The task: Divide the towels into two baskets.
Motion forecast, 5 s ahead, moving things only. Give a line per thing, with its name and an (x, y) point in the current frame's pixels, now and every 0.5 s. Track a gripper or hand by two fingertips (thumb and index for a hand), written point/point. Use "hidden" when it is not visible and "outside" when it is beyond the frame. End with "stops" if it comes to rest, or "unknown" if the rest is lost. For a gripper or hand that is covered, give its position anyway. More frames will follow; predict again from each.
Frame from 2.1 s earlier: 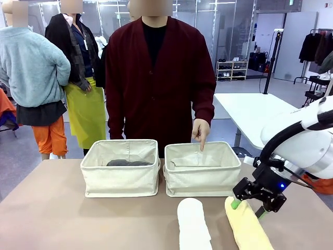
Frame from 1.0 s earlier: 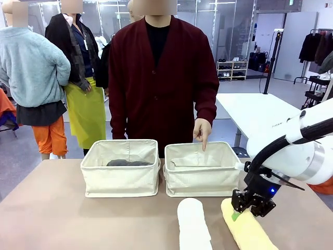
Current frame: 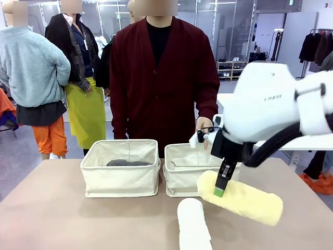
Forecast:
rolled yellow towel: (240, 198) (241, 196) (230, 177) (213, 155) (208, 155) (193, 166) stops
robot's right gripper: (222, 187)/(218, 193) (224, 186)/(220, 192) (214, 165)/(211, 172) (199, 149)/(198, 157) (196, 146)/(196, 158) (195, 143)/(195, 159) (195, 142)/(195, 159) (195, 142)/(195, 159) (199, 140)/(198, 158) (236, 148)/(230, 163) (278, 157)/(275, 160)

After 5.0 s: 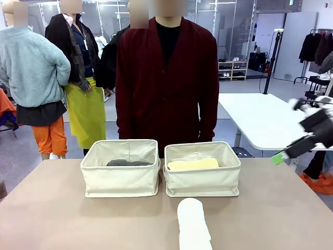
human hand: outside outside (195, 142)/(200, 146) (195, 139)/(202, 146) (196, 136)/(204, 145) (197, 133)/(207, 145) (193, 133)/(203, 146) (189, 133)/(199, 146) stops
robot's right gripper: (278, 157)/(275, 160) outside outside outside outside (308, 177)/(301, 160) (264, 182)/(250, 167) (238, 201)/(218, 189) (217, 215)/(195, 205) (207, 219)/(185, 211) (196, 225)/(179, 220)

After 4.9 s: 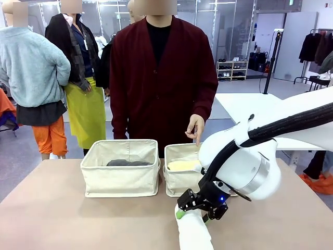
rolled white towel: (194, 230) (194, 230) (200, 227) (218, 207) (226, 197) (220, 183) (212, 167) (204, 152) (200, 148) (195, 157) (194, 164)
robot's right gripper: (200, 224)/(178, 217) (195, 226)/(180, 222) (194, 219)/(185, 218) (204, 198)/(198, 202) (206, 193)/(207, 202) (206, 193)/(206, 201) (193, 152)/(194, 159) (190, 146)/(191, 153) (189, 140)/(191, 152) (190, 137)/(192, 152) (192, 136)/(193, 151)

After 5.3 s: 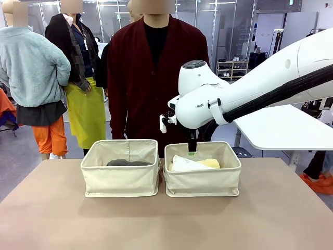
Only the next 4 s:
robot's right gripper: (190, 137)/(191, 152) (190, 137)/(191, 152) (207, 136)/(206, 150) (249, 146)/(247, 156) (311, 152)/(316, 144) outside stops

